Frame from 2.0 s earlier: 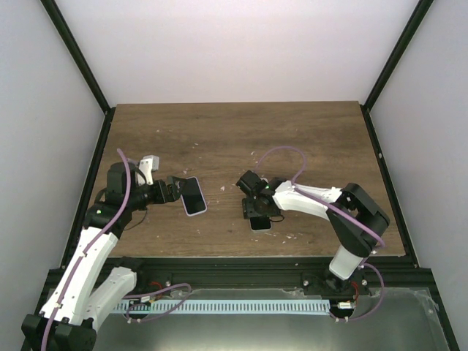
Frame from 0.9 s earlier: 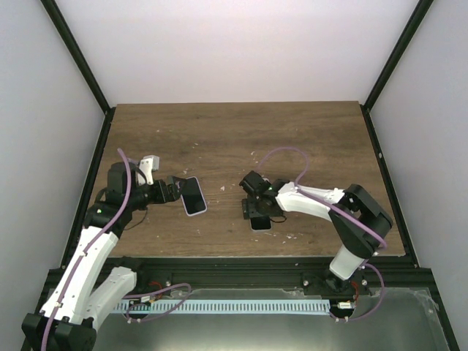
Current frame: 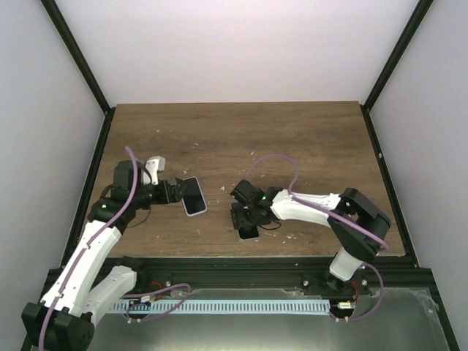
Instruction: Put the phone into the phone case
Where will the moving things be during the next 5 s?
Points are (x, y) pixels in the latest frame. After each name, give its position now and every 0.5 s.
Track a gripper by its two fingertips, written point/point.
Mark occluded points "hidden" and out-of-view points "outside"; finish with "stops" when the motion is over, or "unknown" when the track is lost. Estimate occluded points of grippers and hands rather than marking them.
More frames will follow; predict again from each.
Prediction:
black phone in clear case: (246, 222) (243, 224) (242, 224) (240, 223) (238, 223) (235, 224) (233, 224) stops
robot's left gripper: (171, 186)/(189, 184) (192, 194)/(205, 192) (204, 204)/(214, 199) (211, 207)/(219, 203) (217, 212)/(224, 209) (222, 215)/(226, 213) (222, 213)/(225, 212) (218, 215)/(224, 213) (221, 220)/(224, 219) (223, 218)/(224, 218) (218, 217)/(224, 215)
robot's right gripper: (234, 222)/(255, 219) (233, 220)/(254, 217) (233, 227)/(254, 224) (233, 222)/(250, 219) (242, 217)/(253, 217) (241, 222)/(245, 222) (239, 226)/(245, 226) (242, 225)/(248, 226) (238, 225)/(244, 226) (238, 224)/(243, 226) (236, 218)/(242, 220)

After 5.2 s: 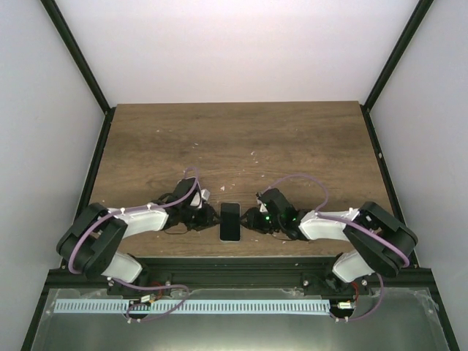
black phone in clear case: (230, 222) (230, 222) (226, 222) (224, 221) (224, 222) (226, 223) (226, 223) (225, 222) (221, 222) stops
robot's left gripper: (217, 222)/(222, 220) (220, 222)/(222, 221) (217, 223)/(220, 221) (215, 223)/(218, 222) (214, 223)/(217, 221) (217, 226)/(219, 225) (215, 224)/(219, 222) (216, 223)/(217, 222) (212, 224)/(216, 222) (210, 225)/(214, 223) (210, 225)/(212, 224)
robot's right gripper: (239, 221)/(245, 223) (234, 221)/(241, 223) (232, 221)/(237, 224) (229, 220)/(235, 224) (227, 217)/(232, 220) (226, 215)/(231, 218) (231, 219)/(239, 222) (227, 216)/(235, 219) (225, 216)/(232, 220) stops

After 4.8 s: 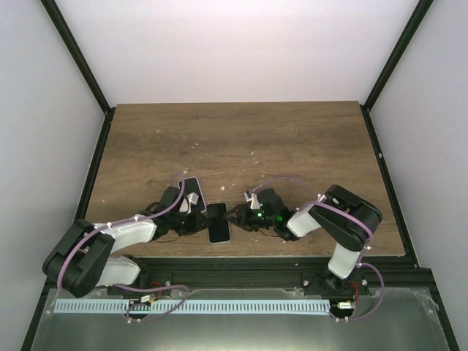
robot's left gripper: (210, 224)/(212, 223) (208, 225)/(213, 223) (208, 227)/(212, 225) (208, 228)/(212, 226) (202, 210)/(211, 206) (207, 210)/(211, 211) (212, 214)/(213, 214) (214, 212)/(215, 211) (214, 207)/(214, 206) (215, 202)/(214, 202) (216, 202)/(216, 202)
robot's right gripper: (223, 217)/(229, 221) (220, 213)/(225, 217) (216, 218)/(220, 222) (218, 224)/(220, 225) (222, 219)/(222, 220) (231, 227)/(231, 227) (228, 227)/(228, 227) (226, 225)/(226, 225) (227, 219)/(227, 219) (229, 215)/(228, 216) (227, 214)/(227, 215)

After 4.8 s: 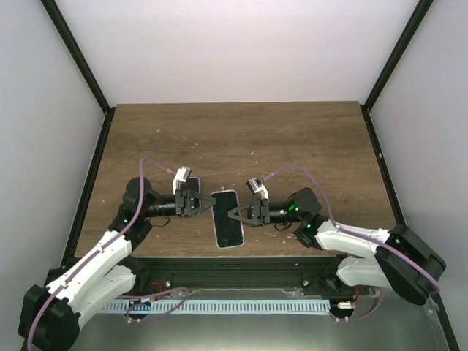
black phone in clear case: (227, 219) (227, 221) (229, 216) (233, 206) (235, 200) (235, 198) (235, 197) (233, 198) (230, 204) (228, 203) (225, 195)
robot's left gripper: (216, 202)/(216, 201) (216, 204)/(216, 203) (217, 205)/(218, 203) (215, 209)/(217, 205) (214, 211)/(215, 205) (219, 215)/(219, 211) (221, 211)/(221, 211) (220, 210)/(221, 208) (222, 207)/(223, 206) (222, 205)/(223, 205) (218, 196)/(218, 196)
robot's right gripper: (228, 214)/(227, 215) (228, 214)/(227, 216) (228, 215)/(228, 216) (235, 200)/(235, 201) (237, 194)/(237, 196) (238, 192)/(237, 194) (237, 190)/(236, 194) (236, 194)/(236, 195) (229, 201)/(229, 201) (227, 205)/(228, 205) (233, 216)/(234, 216)

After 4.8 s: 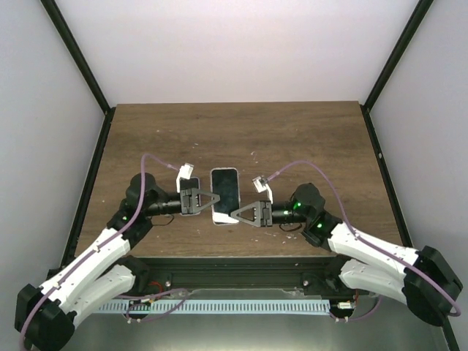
black phone in clear case: (225, 196) (224, 194) (223, 193) (223, 198) (224, 204) (227, 210) (229, 209) (234, 203) (234, 196) (238, 195) (241, 196)
robot's left gripper: (219, 198)/(219, 198) (218, 195)/(218, 195) (216, 193)/(217, 193) (217, 200)/(218, 199) (215, 199)/(217, 199) (215, 197)/(215, 197) (206, 191)/(213, 192) (189, 190)/(207, 192) (185, 192)/(203, 195) stops
robot's right gripper: (231, 215)/(232, 215) (235, 215)/(235, 215) (235, 214)/(237, 214) (230, 203)/(231, 203) (231, 211)/(231, 211) (233, 214)/(233, 214) (235, 216)/(235, 216) (240, 204)/(241, 204) (238, 197)/(239, 198) (241, 194)/(244, 196) (244, 197)/(248, 200)

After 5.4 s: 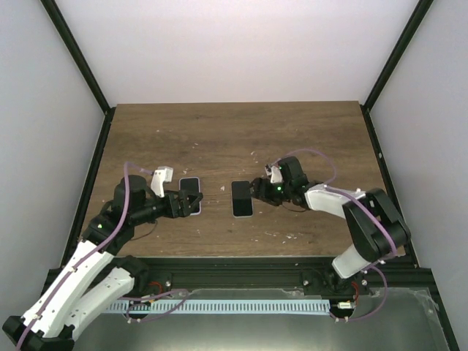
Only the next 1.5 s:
robot's left gripper: (183, 194)/(202, 195) (174, 188)/(195, 187) (164, 176)/(187, 176) (160, 177)/(183, 178)
robot's right gripper: (244, 191)/(258, 197) (261, 184)/(281, 187) (283, 176)/(304, 176) (286, 177)/(306, 177)

